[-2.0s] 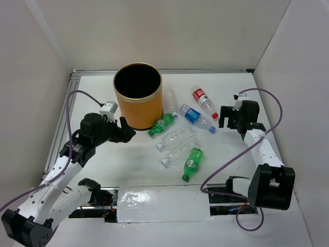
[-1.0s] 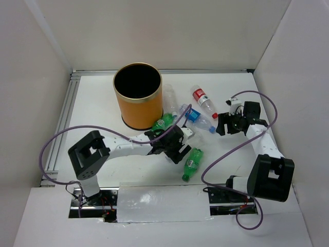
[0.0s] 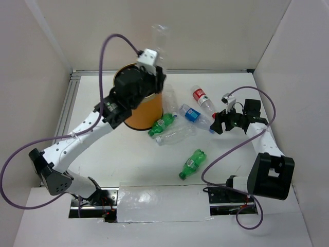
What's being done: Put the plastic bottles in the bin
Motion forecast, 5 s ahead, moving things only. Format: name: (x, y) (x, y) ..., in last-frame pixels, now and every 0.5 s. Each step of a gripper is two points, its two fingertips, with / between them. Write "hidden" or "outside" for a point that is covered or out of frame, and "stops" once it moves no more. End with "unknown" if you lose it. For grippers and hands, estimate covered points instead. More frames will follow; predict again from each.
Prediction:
clear plastic bottle: (160, 47) hidden hidden (149, 89) (144, 86) (133, 95) (135, 84) (124, 87) hidden hidden hidden
clear plastic bottle: (176, 135) (177, 137) (179, 141) (180, 141) (181, 141) (180, 140) (178, 128) (162, 67) hidden (128, 96) (129, 97)
blue-label bottle: (196, 118) (196, 118) (196, 115) (179, 87) (150, 42) (143, 81) (148, 90) hidden hidden (148, 93) (148, 93)
red-label bottle: (204, 101) (204, 101) (206, 100) (206, 100) (206, 100) (206, 100) (206, 100) (206, 100) (206, 100) (205, 99) (194, 66)
robot's left gripper: (157, 73)/(167, 76) (129, 80)/(145, 82) (149, 95)/(166, 105) (163, 140)/(173, 154) (171, 135)/(180, 150) (173, 133)/(180, 142) (176, 136)/(176, 136) (152, 71)/(152, 71) (132, 76)/(151, 78) (154, 97)/(168, 106) (183, 147)/(192, 161)
robot's right gripper: (210, 127)/(220, 120) (200, 122)/(209, 113) (194, 122)/(202, 114) (193, 106)/(195, 104) (151, 49)/(152, 44) (137, 74)/(140, 64) (199, 65)/(208, 58) (209, 105)/(213, 103) (207, 98)/(218, 92) (195, 100)/(203, 94) (196, 82)/(200, 78)

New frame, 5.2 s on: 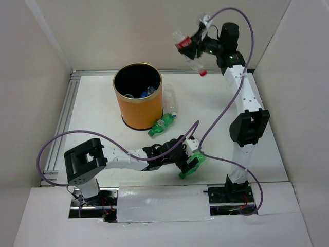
red-label bottle: (189, 52) (141, 57) (132, 81) (136, 84) hidden hidden (139, 82) (139, 82) (139, 83) (138, 82) (136, 82)
green bottle: (193, 164) (193, 164) (190, 161) (185, 132) (156, 89) (130, 81) (128, 91) (127, 91) stops
green bottle: (161, 125) (161, 125) (161, 125) hidden (161, 125) (161, 125) (163, 129) (172, 106) (162, 73) (138, 77) (134, 90)
robot's left gripper: (186, 150)/(195, 165) (187, 151)/(196, 165) (185, 152)/(194, 165) (184, 145)/(192, 154) (144, 79)/(158, 83) (115, 72)/(133, 69) (109, 93)/(126, 93) (130, 130)/(137, 132) (157, 139)/(167, 148) (173, 119)/(186, 127) (165, 99)/(179, 101)
robot's right gripper: (178, 50)/(182, 43) (127, 59)/(129, 52) (123, 67)/(128, 54) (206, 46)/(219, 39) (189, 114)/(194, 102) (172, 127)/(168, 111) (165, 133)/(159, 122) (177, 114)/(176, 101) (153, 68)/(155, 55) (147, 66)/(152, 55) (221, 58)/(234, 55)

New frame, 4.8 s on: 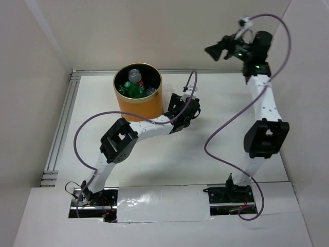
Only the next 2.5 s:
clear bottle with blue-white cap: (170, 100) (169, 99) (168, 96) (167, 69) (150, 67) hidden
robot's left gripper: (173, 103)/(188, 106) (162, 103)/(175, 104) (163, 102)/(170, 103) (181, 90)/(190, 93) (139, 79)/(149, 79) (135, 78)/(154, 79)
robot's right gripper: (204, 49)/(216, 43) (224, 72)/(234, 70) (225, 75)/(235, 73) (218, 86)/(218, 86) (205, 103)/(209, 100) (202, 108)/(212, 101)

